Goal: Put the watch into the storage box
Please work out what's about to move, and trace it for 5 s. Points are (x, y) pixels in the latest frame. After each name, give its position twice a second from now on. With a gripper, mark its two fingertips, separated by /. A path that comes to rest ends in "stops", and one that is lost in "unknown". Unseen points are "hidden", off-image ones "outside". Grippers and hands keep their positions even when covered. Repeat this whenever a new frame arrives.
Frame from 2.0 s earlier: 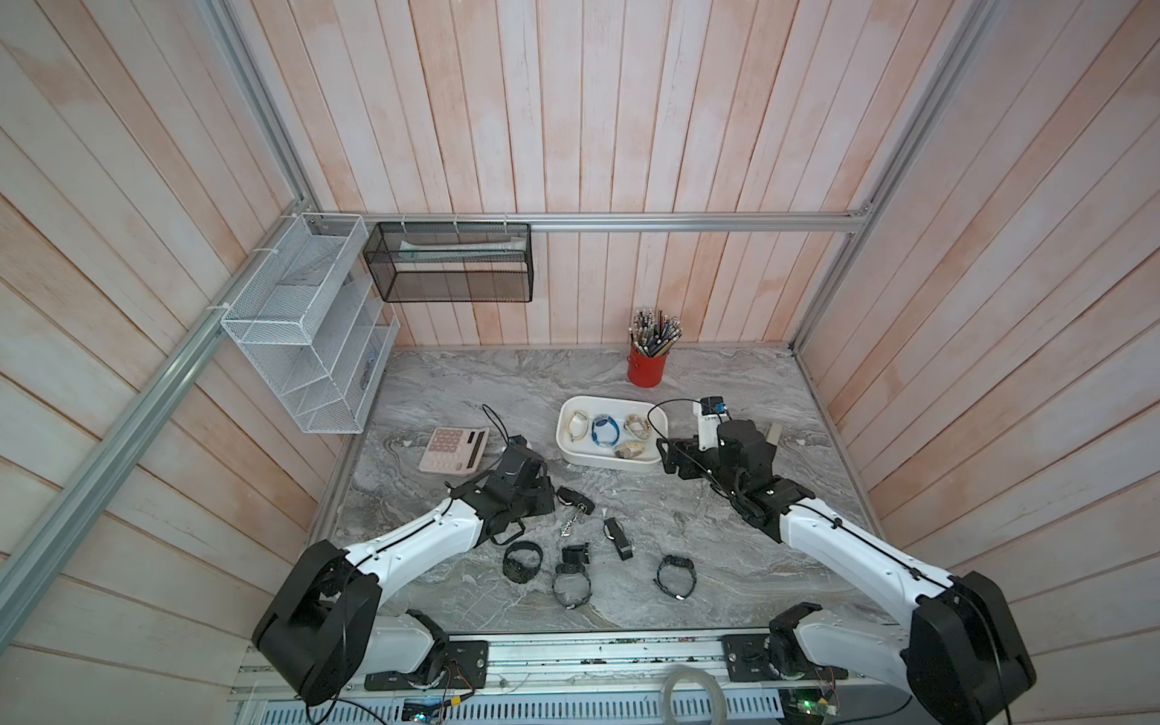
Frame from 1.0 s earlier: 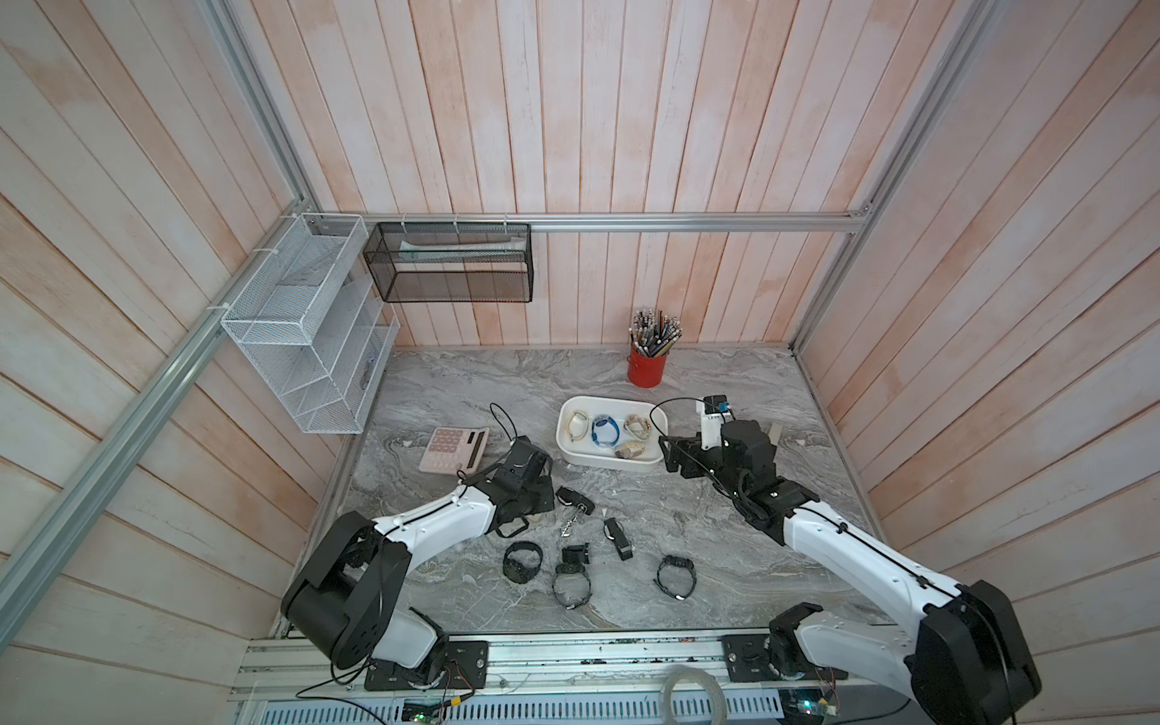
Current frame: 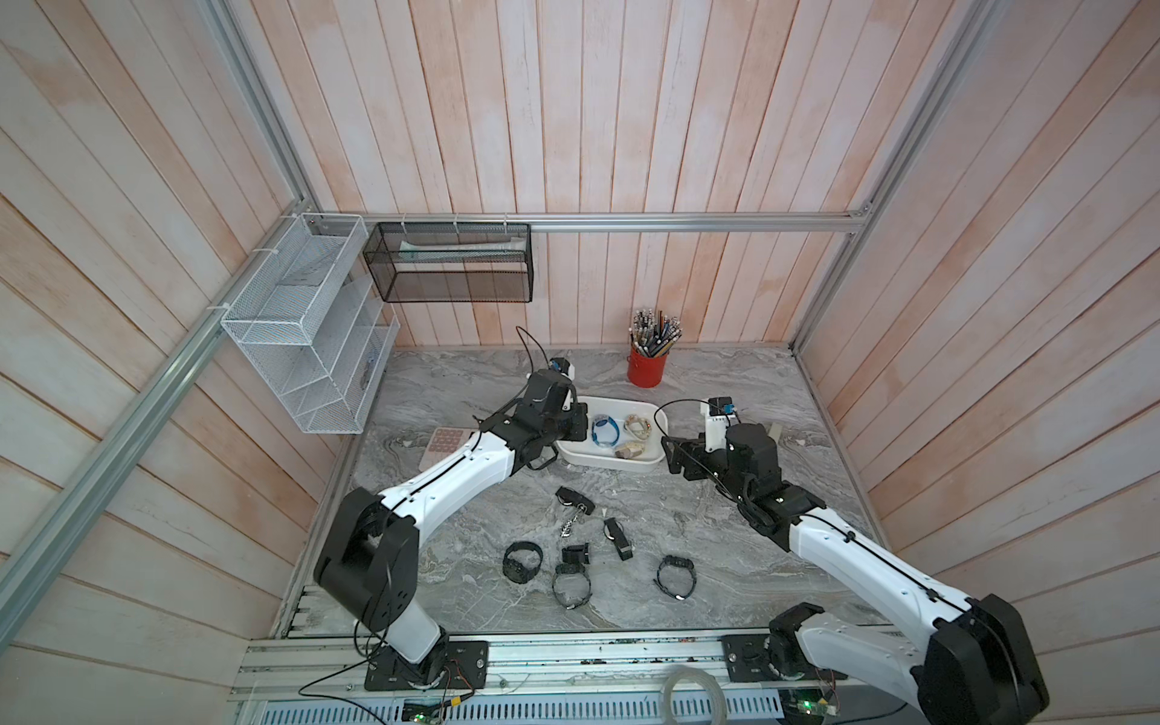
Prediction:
black thin-strap watch: (676, 576) (676, 576) (676, 576) (676, 576) (676, 576) (676, 576) (676, 576) (676, 576) (671, 578) (667, 555) (656, 497)
robot's left gripper: (581, 415)/(582, 415) (605, 402)/(606, 402) (600, 415)/(601, 415) (584, 395)/(622, 399) (540, 448)/(579, 452) (536, 446)/(575, 448) (538, 446)/(577, 447) (538, 445)/(577, 446) (537, 445)/(576, 446) (535, 445)/(574, 446) (521, 461)/(560, 461)
robot's right gripper: (663, 439)/(698, 436) (666, 445)/(702, 442) (665, 446)/(701, 443) (665, 444)/(701, 442) (662, 445)/(698, 444) (668, 475)/(702, 476) (664, 541)/(698, 542) (675, 574)/(705, 576) (685, 583)/(690, 583) (684, 559)/(686, 559) (667, 462)/(669, 462)

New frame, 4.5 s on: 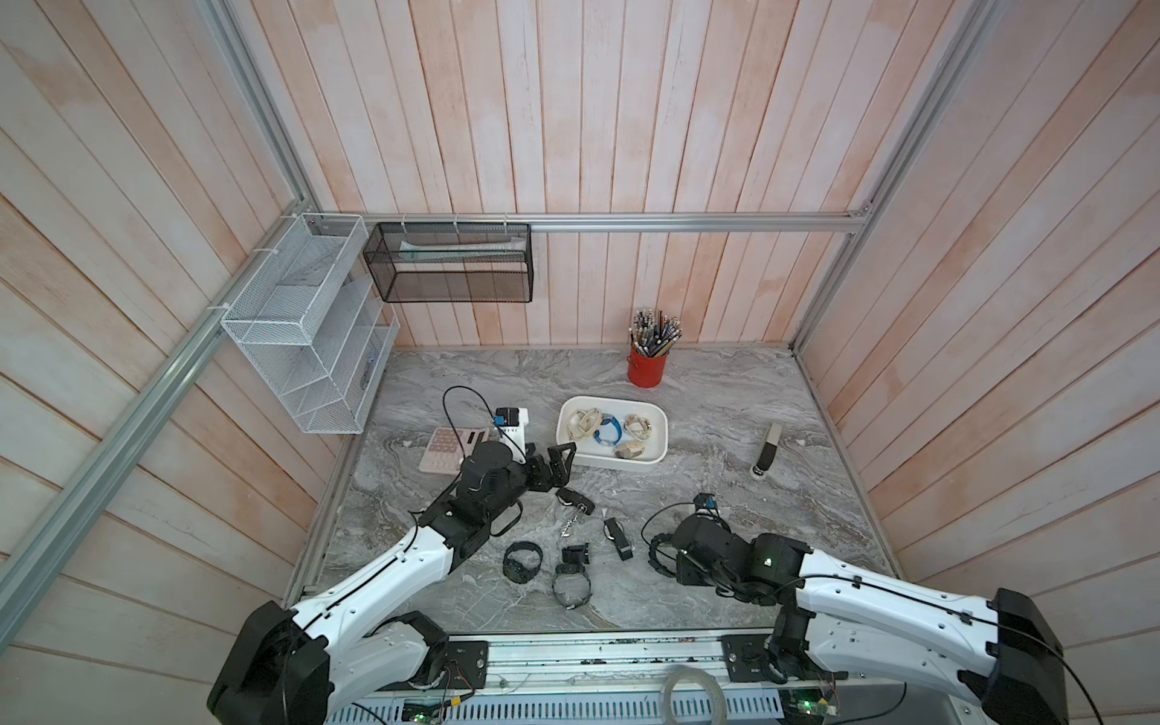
black thin-strap watch: (667, 555) (656, 497) (646, 439) (629, 422) (621, 423) stops
robot's left gripper: (535, 445)/(574, 446) (521, 461)/(560, 461) (513, 475)/(552, 471) (508, 478)/(547, 473) (505, 479)/(544, 474) (507, 479)/(547, 474) (512, 488)/(550, 483) (515, 523)/(545, 518) (523, 533)/(550, 529) (526, 546)/(549, 543) (534, 542)/(553, 539)
robot's right gripper: (684, 559)/(686, 559) (667, 462)/(669, 462) (659, 431)/(661, 430) (641, 418)/(642, 418) (629, 418)/(630, 418) (630, 406)/(661, 401) (654, 439)/(688, 436) stops

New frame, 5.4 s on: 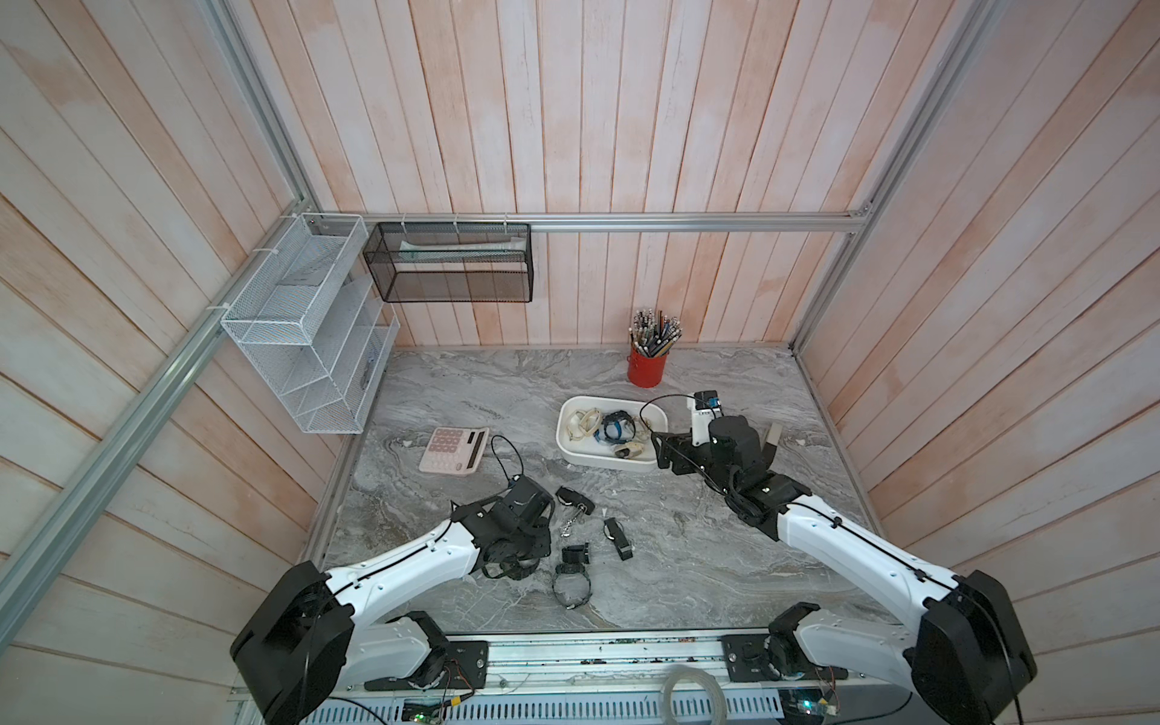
black wide-strap watch: (518, 560) (515, 569) (522, 549) hidden hidden hidden hidden (584, 439) stops
robot's left gripper: (530, 544)/(549, 541) (530, 562)/(548, 561) (542, 552)/(543, 552) (564, 487)/(565, 487) (592, 423)/(594, 423) (602, 425)/(603, 425) (591, 431)/(612, 435) (568, 410)/(608, 416) (527, 467)/(565, 469) (524, 466)/(561, 464) (515, 469)/(553, 466)
robot's right gripper: (652, 435)/(689, 431) (651, 437)/(688, 433) (650, 438)/(687, 433) (653, 435)/(690, 431) (659, 436)/(697, 432) (664, 436)/(703, 433) (664, 436)/(704, 433) (660, 439)/(699, 436) (652, 446)/(688, 442) (630, 476)/(662, 469) (613, 531)/(640, 521)

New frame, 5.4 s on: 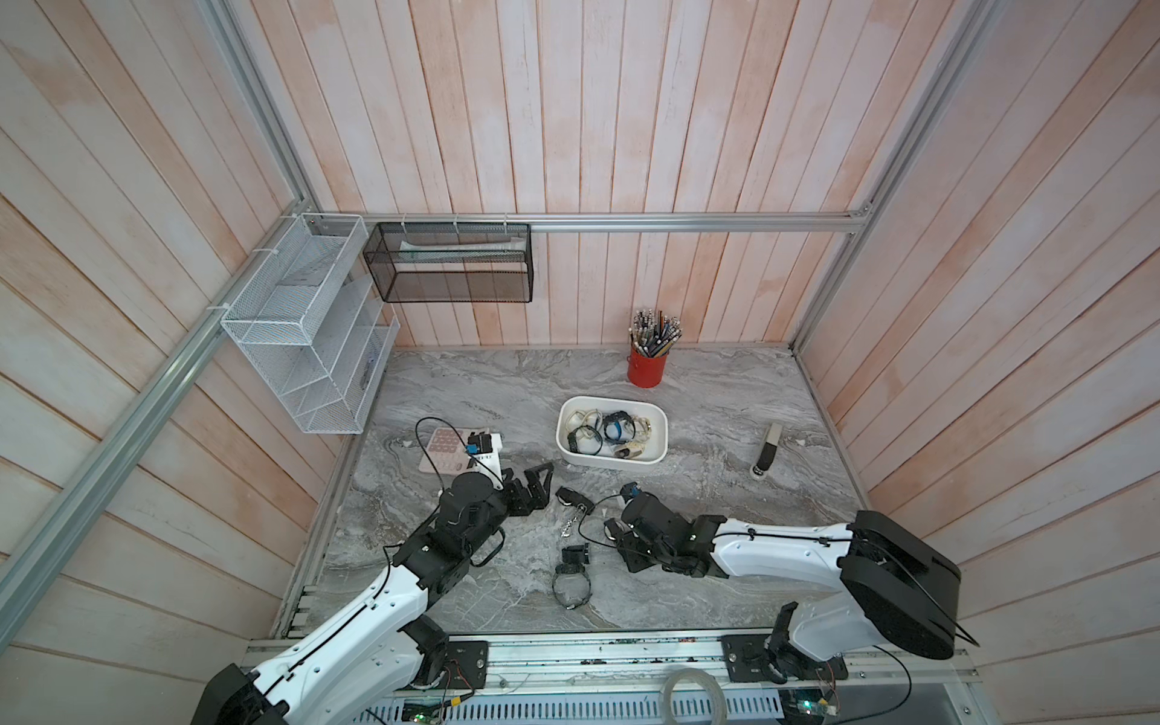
slim black watch: (618, 538) (626, 530) (634, 522) (669, 459) (672, 430) (659, 431) (647, 432) stops
robot's left gripper: (513, 470)/(552, 466) (512, 471)/(550, 467) (513, 471)/(551, 467) (512, 474)/(550, 468) (510, 478)/(546, 472) (508, 483)/(545, 477) (506, 485)/(544, 479) (507, 485)/(546, 479) (511, 492)/(546, 487) (537, 549)/(565, 549) (543, 590)/(564, 591)
robot's right gripper: (618, 548)/(633, 542) (621, 546)/(630, 543) (631, 522)/(639, 520) (666, 457)/(674, 456) (667, 423)/(675, 422) (652, 417)/(659, 416) (640, 424)/(653, 422) (647, 407)/(681, 405) (662, 436)/(695, 436) stops

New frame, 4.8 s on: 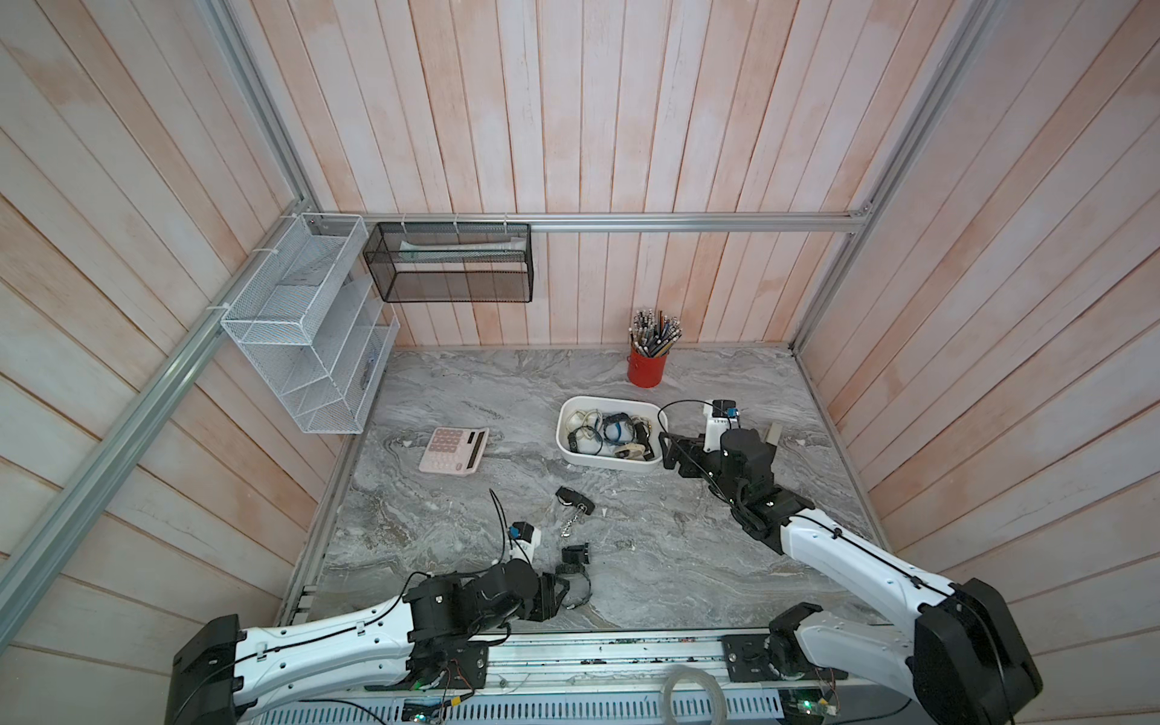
large black watch: (571, 585) (571, 585) (575, 585) (578, 580) (585, 513) (585, 443) (587, 413) (584, 417) stops
robot's left gripper: (545, 584)/(568, 586) (545, 591)/(564, 592) (555, 587)/(564, 588) (562, 583)/(563, 583) (567, 515)/(568, 515) (566, 437)/(567, 437) (571, 408)/(572, 408) (574, 418)/(577, 419) (552, 399)/(593, 402) (521, 475)/(558, 474) (511, 484)/(547, 481)

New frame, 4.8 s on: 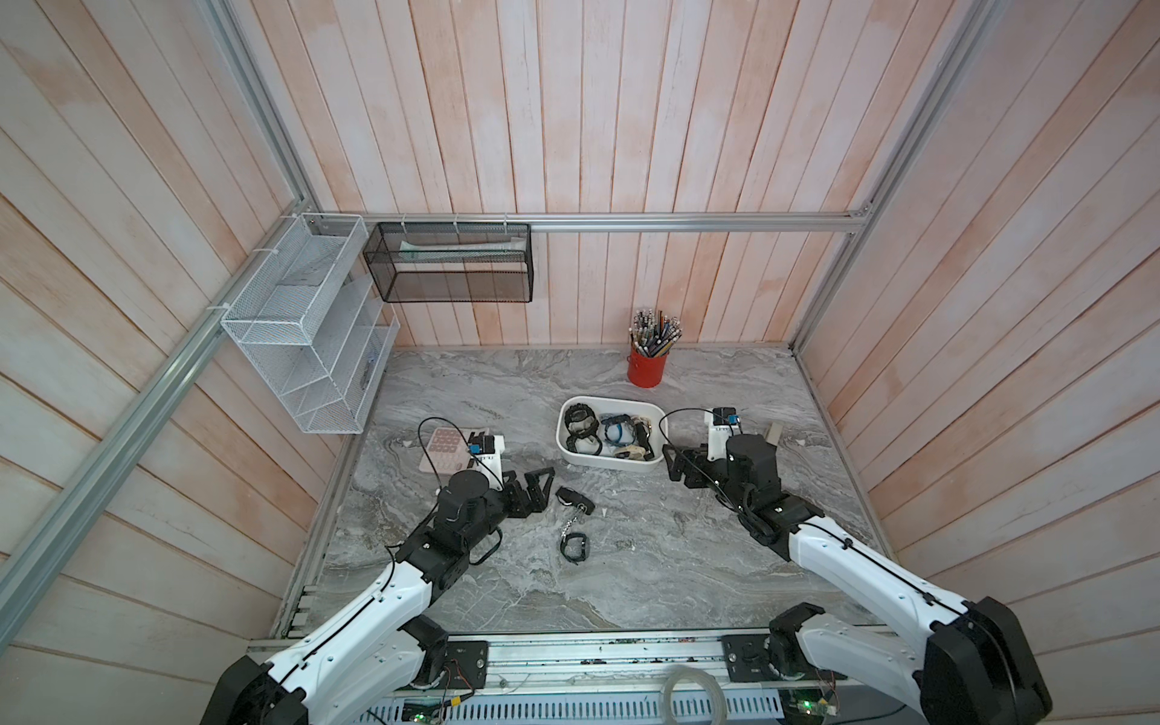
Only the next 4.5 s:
chunky black watch: (575, 500) (575, 500) (575, 500) (575, 500) (575, 498) (578, 484) (581, 471) (618, 444) (646, 428) (647, 427)
robot's left gripper: (516, 473)/(553, 471) (505, 487)/(540, 483) (500, 498)/(536, 492) (499, 499)/(534, 493) (499, 500)/(534, 494) (498, 502)/(534, 495) (498, 503)/(534, 497) (499, 503)/(535, 496) (504, 504)/(540, 498) (509, 505)/(543, 499)
robot's right gripper: (664, 447)/(699, 447) (614, 460)/(641, 451) (580, 482)/(601, 471) (568, 494)/(588, 482) (565, 495)/(579, 487) (565, 498)/(576, 490) (574, 482)/(579, 479) (605, 438)/(612, 436) (646, 418)/(652, 418) (641, 426)/(653, 425)

